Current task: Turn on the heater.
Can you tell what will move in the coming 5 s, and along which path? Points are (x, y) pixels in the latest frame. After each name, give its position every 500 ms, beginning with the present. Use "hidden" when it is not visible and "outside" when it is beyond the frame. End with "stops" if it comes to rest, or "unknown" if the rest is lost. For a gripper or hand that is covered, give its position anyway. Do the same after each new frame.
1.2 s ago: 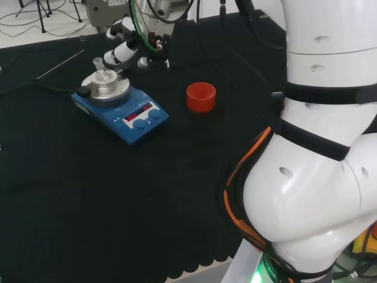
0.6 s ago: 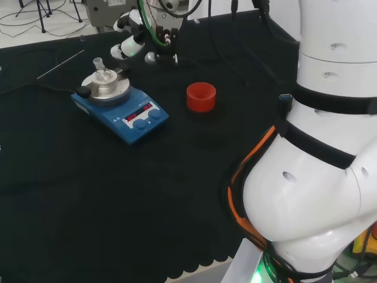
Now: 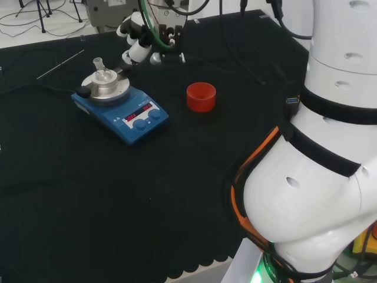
robot's hand: (130, 50) (145, 70) (147, 85) (150, 81) (158, 88) (162, 96) (161, 105) (159, 110) (160, 111) (160, 113) (160, 115)

